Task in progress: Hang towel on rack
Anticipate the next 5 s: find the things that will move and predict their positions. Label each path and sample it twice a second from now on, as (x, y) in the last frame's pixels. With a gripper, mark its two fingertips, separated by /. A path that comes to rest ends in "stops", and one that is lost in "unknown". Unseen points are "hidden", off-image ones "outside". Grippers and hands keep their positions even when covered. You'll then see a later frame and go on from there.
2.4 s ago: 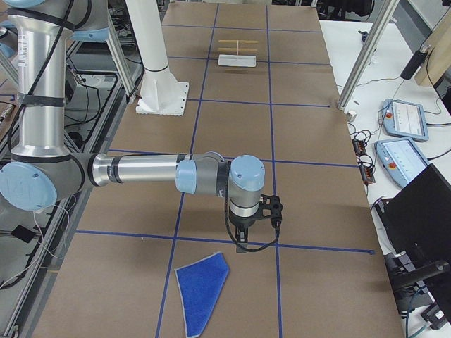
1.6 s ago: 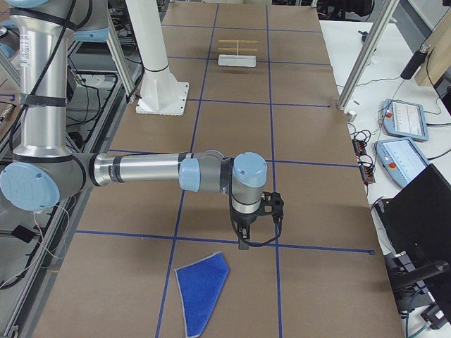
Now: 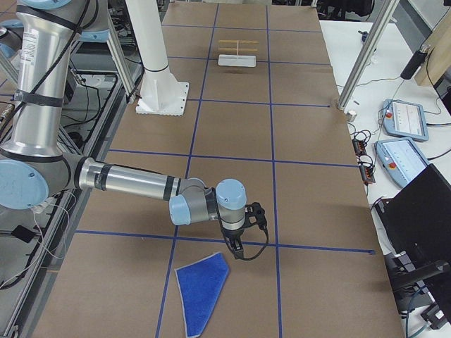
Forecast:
blue towel: (201, 289) (201, 289) (201, 289) (201, 290) (201, 290) (206, 286) (217, 274) (242, 231) (267, 189) (280, 150) (276, 117)
robot's left gripper: outside outside outside outside outside outside outside outside outside (272, 11)/(273, 11) (268, 36)/(275, 35)
robot's right gripper: (230, 232)/(237, 254) (222, 243)/(229, 266) (217, 244)/(223, 267) (214, 245)/(221, 266) (216, 254)/(218, 260) (220, 257)/(220, 257) (236, 241)/(236, 241) (262, 208)/(262, 208) (281, 164)/(281, 164) (286, 126)/(286, 126) (277, 90)/(277, 90)

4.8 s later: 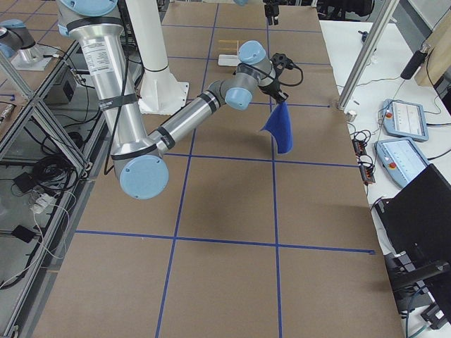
blue towel: (280, 127) (270, 98) (266, 85) (262, 75) (260, 69) (258, 66) (260, 66) (262, 66) (260, 63) (254, 56) (252, 46)
robot's left gripper: (270, 29)/(275, 28) (266, 44)/(275, 42) (263, 52)/(274, 48) (258, 61)/(271, 56) (258, 61)/(269, 56) (260, 61)/(267, 58) (264, 58)/(265, 58) (265, 58)/(265, 57) (266, 54)/(267, 54) (261, 49)/(261, 49) (256, 36)/(256, 36)
robot's right gripper: (280, 102)/(280, 102) (272, 76)/(272, 76) (266, 60)/(266, 60) (262, 53)/(263, 53) (262, 49)/(262, 49) (260, 47)/(260, 47) (255, 48)/(255, 48) (249, 47)/(251, 49) (249, 57)/(255, 69) (266, 95)/(271, 107) (279, 136)/(288, 151)

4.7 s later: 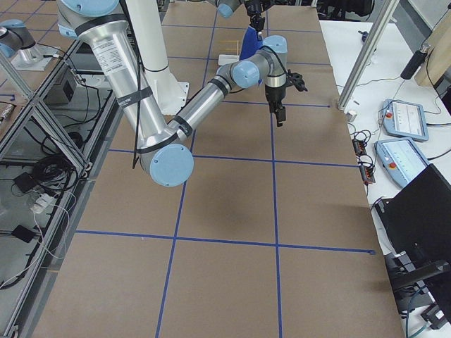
blue towel: (252, 51) (251, 44) (250, 42) (249, 42) (249, 44) stops
robot's left gripper: (259, 44)/(259, 44) (254, 34)/(254, 34) (249, 35)/(249, 35) (253, 32)/(253, 32) (254, 32)/(254, 32) (256, 28)/(253, 30) (262, 18)/(258, 22) (263, 0)/(259, 8) outside/(253, 2) outside/(250, 1) outside
robot's right gripper: (272, 112)/(279, 124) (279, 148)/(289, 165) (270, 177)/(280, 196) (269, 179)/(279, 199) (268, 181)/(278, 200) (262, 187)/(271, 208) (250, 200)/(258, 222) (240, 211)/(245, 234) (239, 212)/(243, 235) (239, 212)/(244, 235) (240, 216)/(245, 239)

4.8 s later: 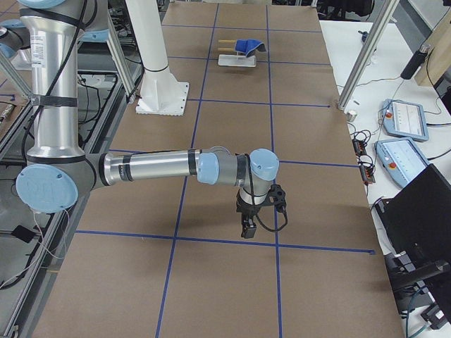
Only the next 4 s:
robot's right gripper: (240, 213)/(244, 236) (243, 222)/(249, 245) (245, 222)/(252, 245) stops

